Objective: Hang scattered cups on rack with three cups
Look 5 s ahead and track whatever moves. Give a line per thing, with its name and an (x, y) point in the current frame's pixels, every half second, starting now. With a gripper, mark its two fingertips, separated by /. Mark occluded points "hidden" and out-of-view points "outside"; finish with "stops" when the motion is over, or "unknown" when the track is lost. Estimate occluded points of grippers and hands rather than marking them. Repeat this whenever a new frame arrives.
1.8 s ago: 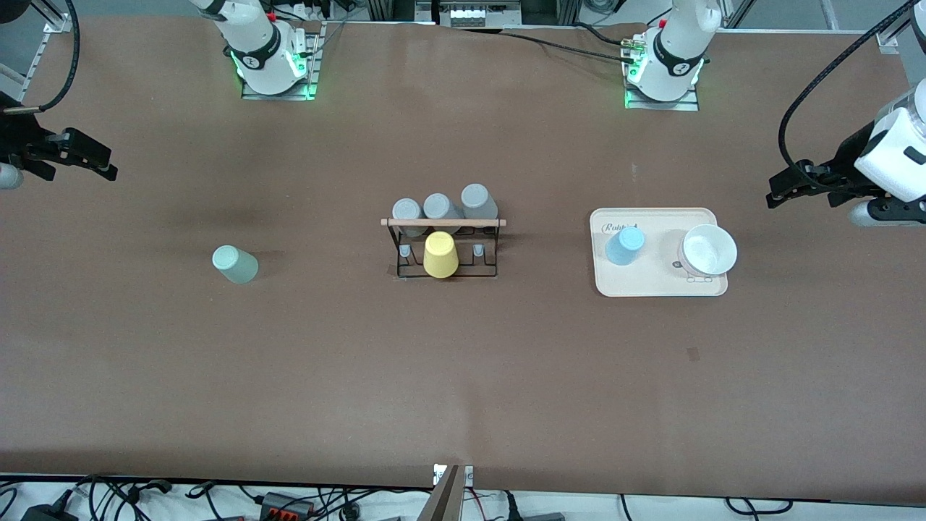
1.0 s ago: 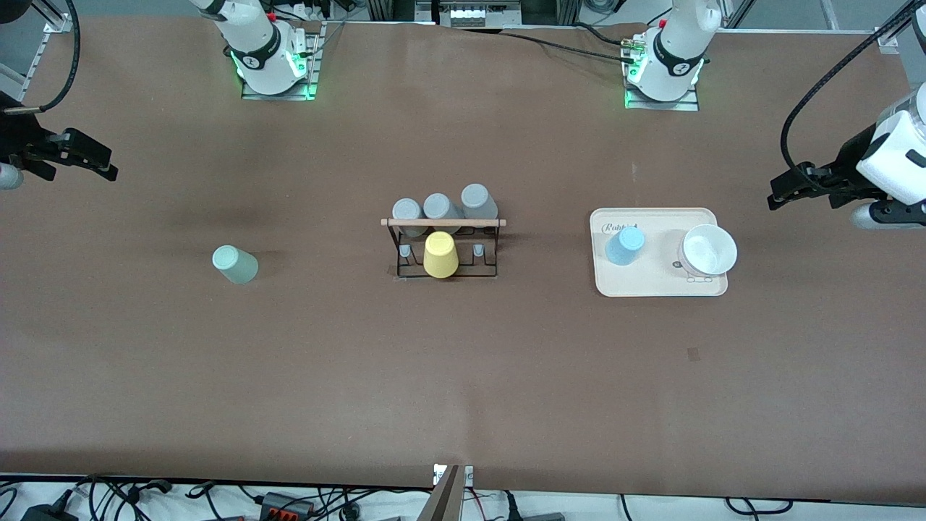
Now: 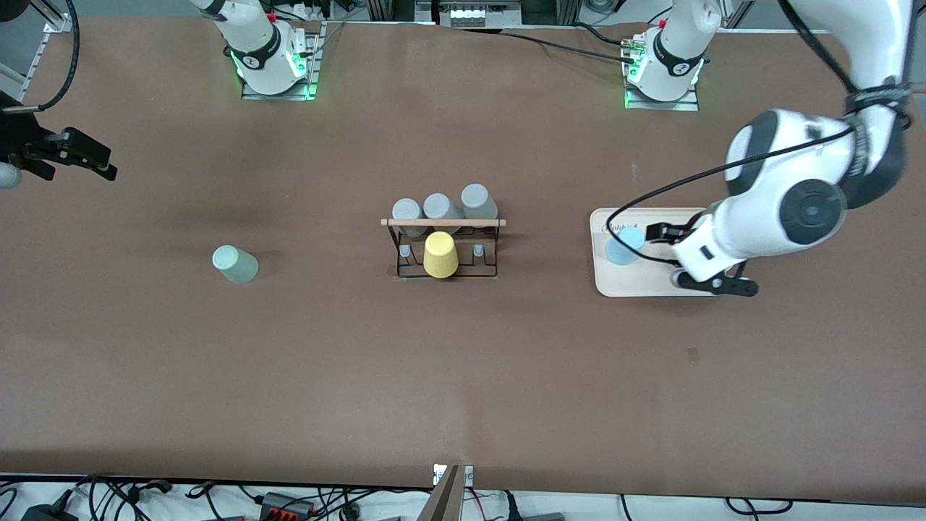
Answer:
blue cup: (625, 245) (625, 245) (625, 245) (625, 249) (610, 260) (576, 269) (494, 259) (476, 255) hidden hidden hidden
robot's left gripper: (655, 237)/(701, 243) (615, 245)/(655, 249) (610, 241)/(648, 245) (616, 244)/(642, 247) (629, 252)/(659, 255) (563, 258)/(597, 261) (481, 249)/(513, 250) (468, 244)/(499, 245) (466, 253)/(497, 254) stops

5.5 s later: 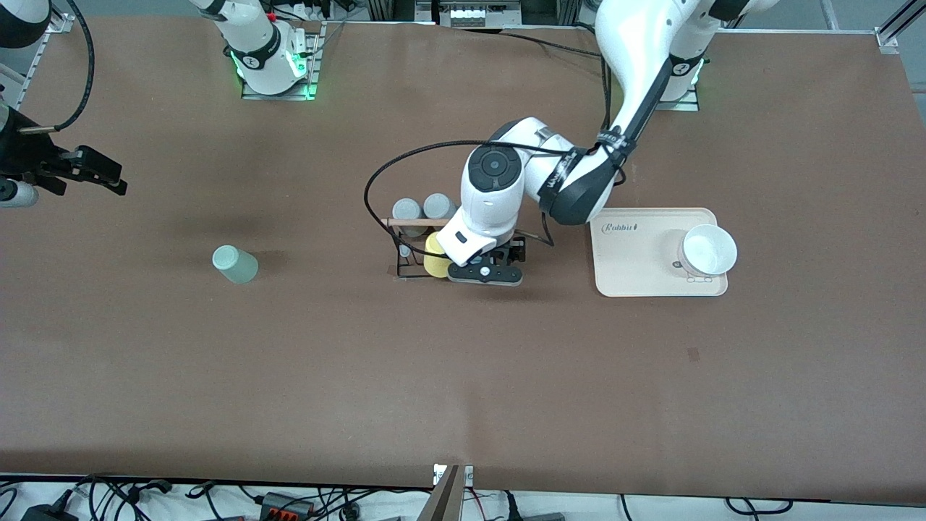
robot's left gripper: (462, 259)/(504, 262) (575, 255)/(628, 262) (675, 226)/(732, 235) (736, 211)/(792, 214) (743, 195)/(801, 200) stops
robot's right gripper: (66, 190)/(122, 190) (77, 196)/(131, 196) (103, 221)/(155, 220) (148, 236)/(194, 234) (180, 250)/(222, 248) (196, 264)/(236, 262) (202, 262)/(241, 262) (206, 264)/(244, 265) (210, 264)/(244, 264) (213, 263)/(240, 264) (209, 269)/(240, 266)

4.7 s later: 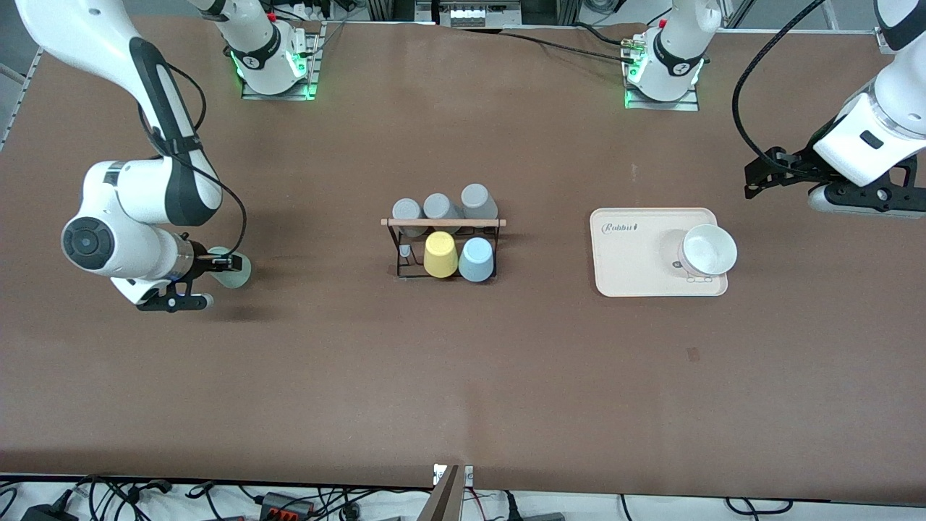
mint green cup: (227, 266) (260, 268) (315, 263) (368, 256) (394, 253) (403, 253) stops
robot's right gripper: (206, 267)/(234, 267) (233, 268)/(265, 264) (294, 261)/(326, 256) (345, 247)/(377, 245) (373, 245)/(404, 243) (380, 245)/(411, 243) (382, 249)/(412, 248) (390, 254)/(418, 253) (377, 259)/(420, 259) (321, 269)/(369, 273) (191, 272)/(242, 275)

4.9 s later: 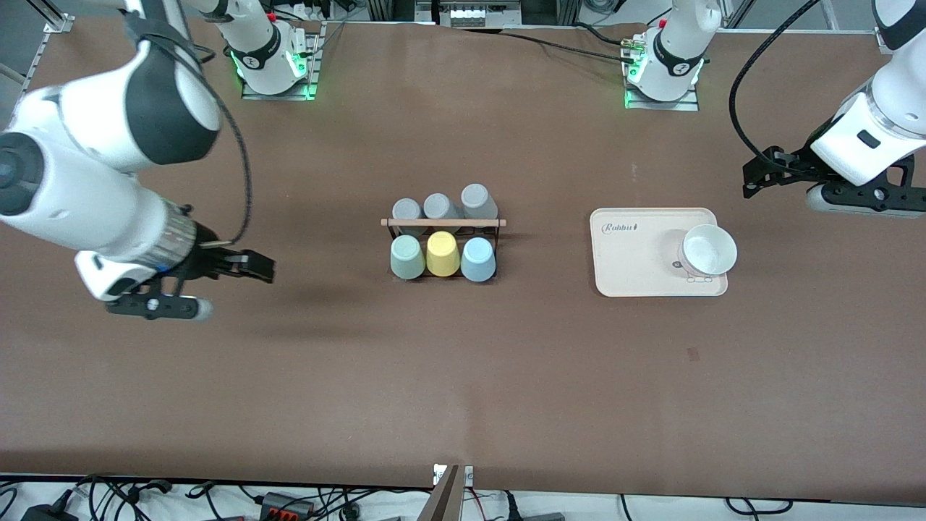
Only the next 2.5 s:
robot's right gripper: (219, 274)/(269, 278) (77, 269)/(133, 269) (39, 248)/(99, 247) (71, 206)/(126, 206) (77, 189)/(131, 188) (69, 185)/(125, 184)

